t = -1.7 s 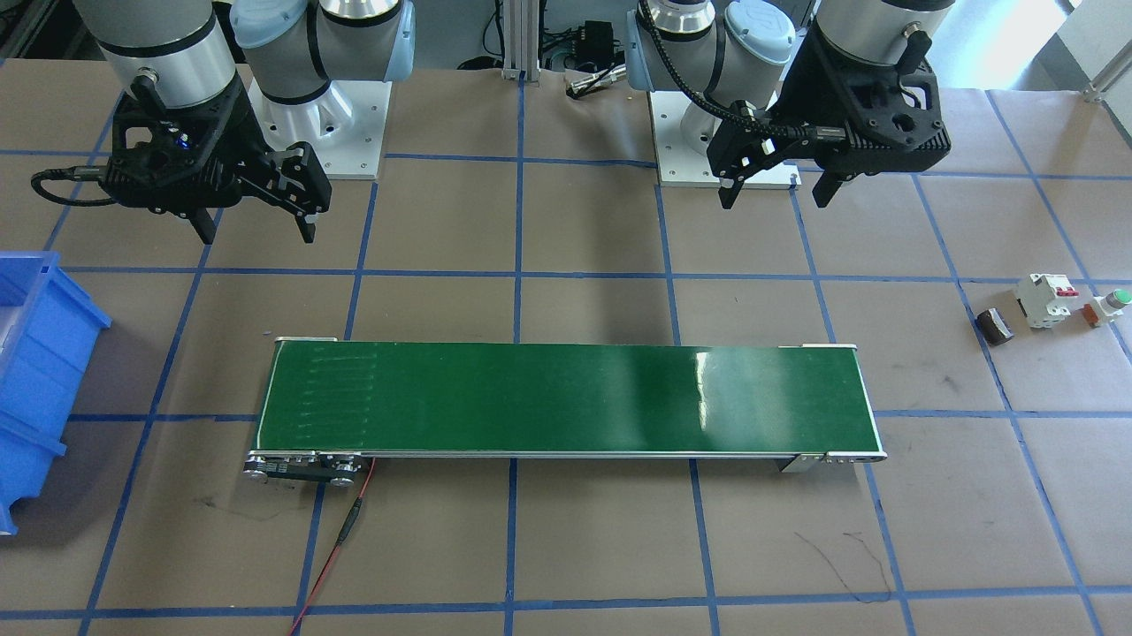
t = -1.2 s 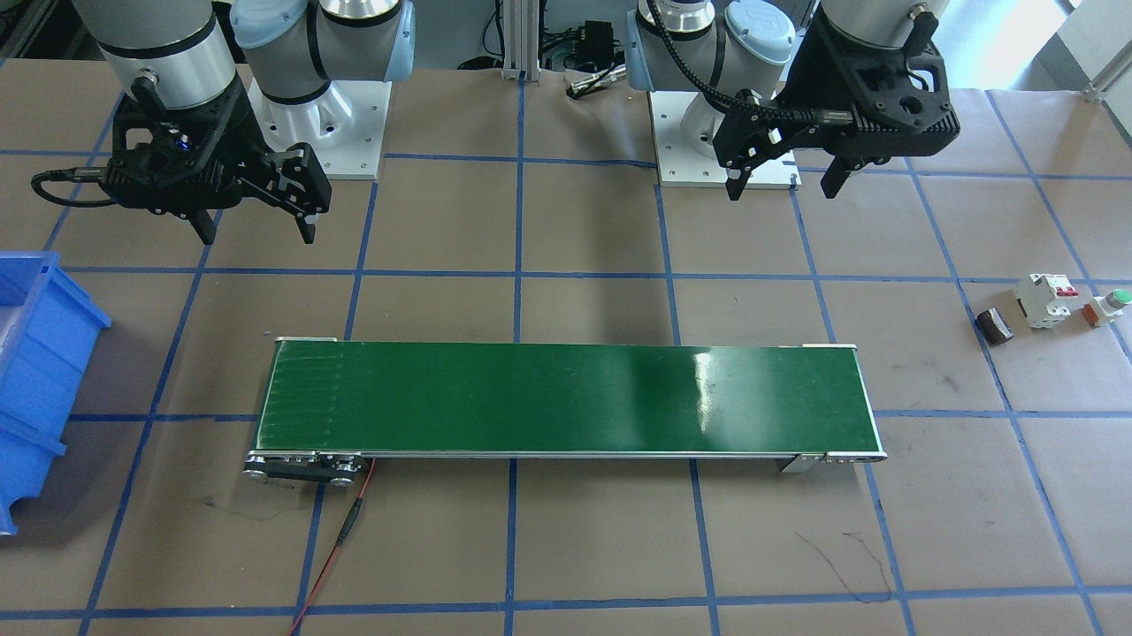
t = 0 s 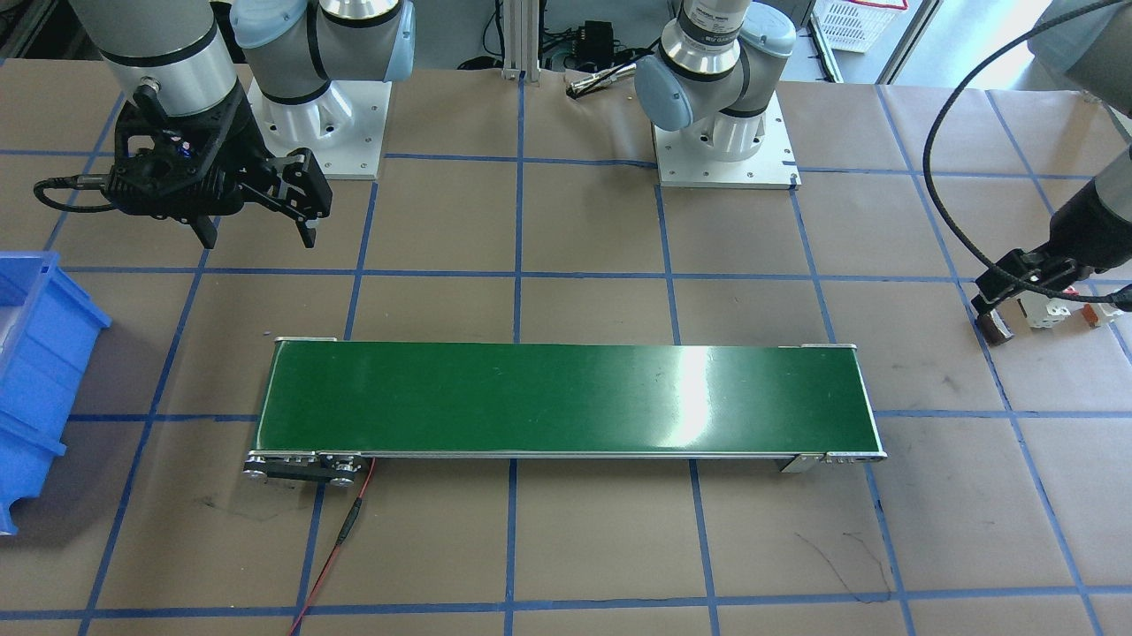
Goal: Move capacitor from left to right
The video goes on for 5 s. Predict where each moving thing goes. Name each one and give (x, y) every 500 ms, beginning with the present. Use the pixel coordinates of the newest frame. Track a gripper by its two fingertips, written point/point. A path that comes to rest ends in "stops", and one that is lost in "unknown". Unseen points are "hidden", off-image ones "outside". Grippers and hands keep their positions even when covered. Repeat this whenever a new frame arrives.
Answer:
small dark cylindrical capacitor: (994, 327) (994, 327) (994, 327) (994, 327) (994, 327) (1000, 317) (1010, 300) hidden hidden hidden hidden
robot's left gripper: (1041, 292)/(978, 309) (1053, 305)/(1002, 315) (1030, 322)/(984, 331) (1019, 334)/(974, 345) (1009, 329)/(977, 337) (1003, 325)/(986, 329) (1008, 308)/(987, 310) (922, 357)/(898, 358) (874, 398)/(849, 398) (849, 409)/(825, 408) (845, 409)/(812, 408)
robot's right gripper: (309, 245)/(219, 245) (309, 245)/(219, 245) (309, 245)/(219, 245) (310, 245)/(220, 245) (310, 245)/(220, 245) (310, 246)/(220, 246) (310, 246)/(220, 246) (310, 246)/(220, 246) (309, 246)/(219, 246) (331, 261)/(247, 262) (356, 327)/(278, 326)

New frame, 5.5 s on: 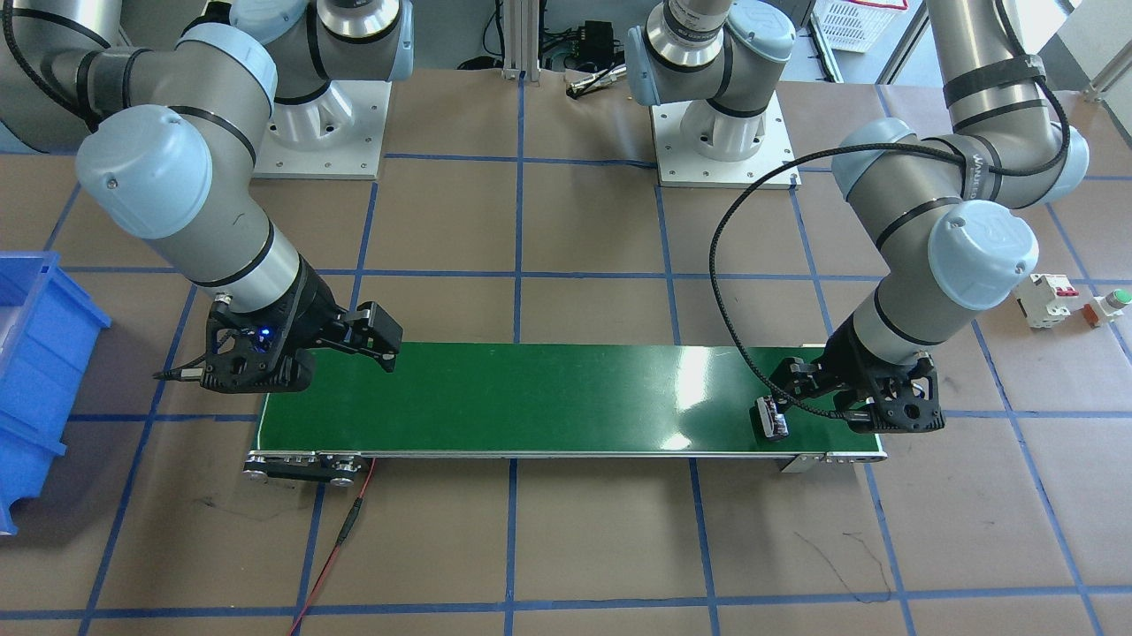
small dark cylindrical capacitor: (771, 417) (743, 417) (715, 417) (682, 417) (648, 417) (613, 417) (582, 416) (551, 415) (518, 415) (484, 415) (446, 417)
robot's left gripper: (832, 406)/(780, 407) (792, 328)/(720, 326) (794, 225)/(712, 219) (833, 200)/(742, 196) (840, 227)/(748, 224) stops
robot's right gripper: (389, 365)/(316, 368) (397, 388)/(327, 391) (413, 398)/(348, 395) (421, 404)/(357, 399) (421, 412)/(357, 408) (421, 410)/(355, 416) (422, 405)/(358, 409) stops

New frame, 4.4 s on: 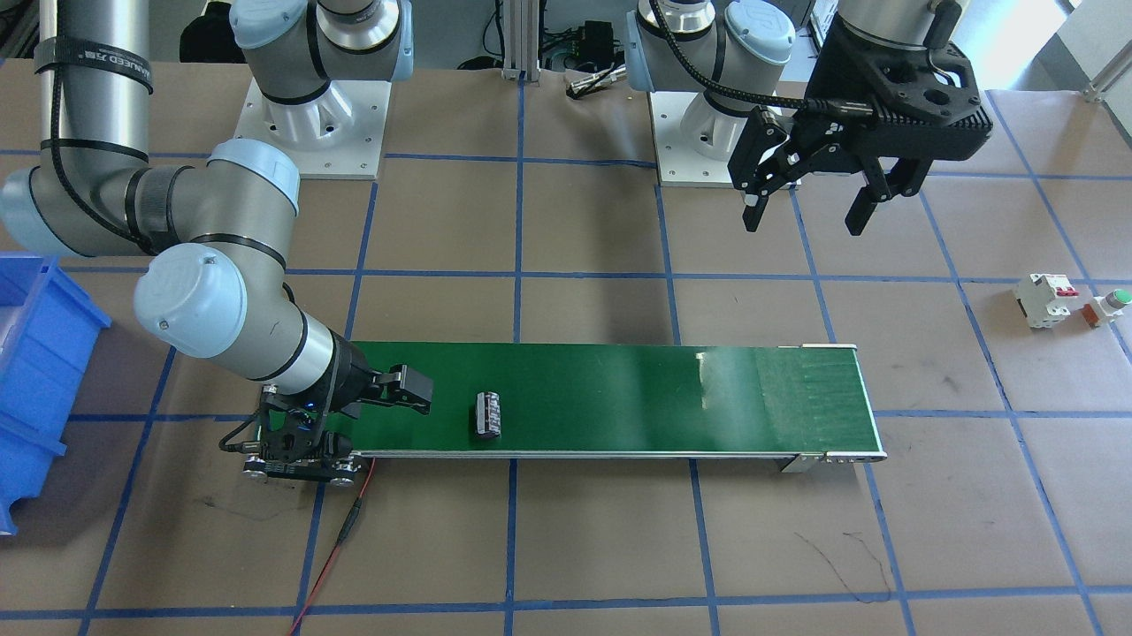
small dark cylindrical capacitor: (488, 415) (451, 417) (413, 418) (354, 408) (288, 393) (242, 383) hidden hidden hidden hidden hidden
robot's right gripper: (424, 406)/(361, 409) (425, 406)/(361, 409) (422, 405)/(361, 408) (396, 409)/(362, 413) (353, 412)/(328, 414) (188, 358)/(156, 360) outside outside outside outside outside

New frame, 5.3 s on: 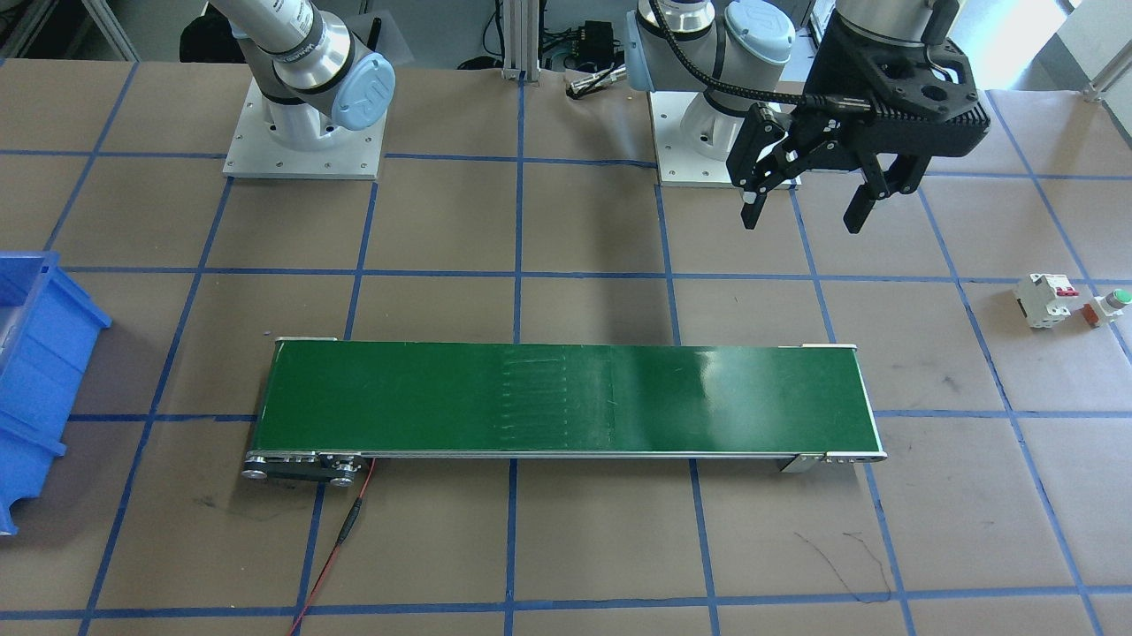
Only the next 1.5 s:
robot's right gripper: outside outside (103, 258)/(14, 249) (243, 244)/(159, 232)

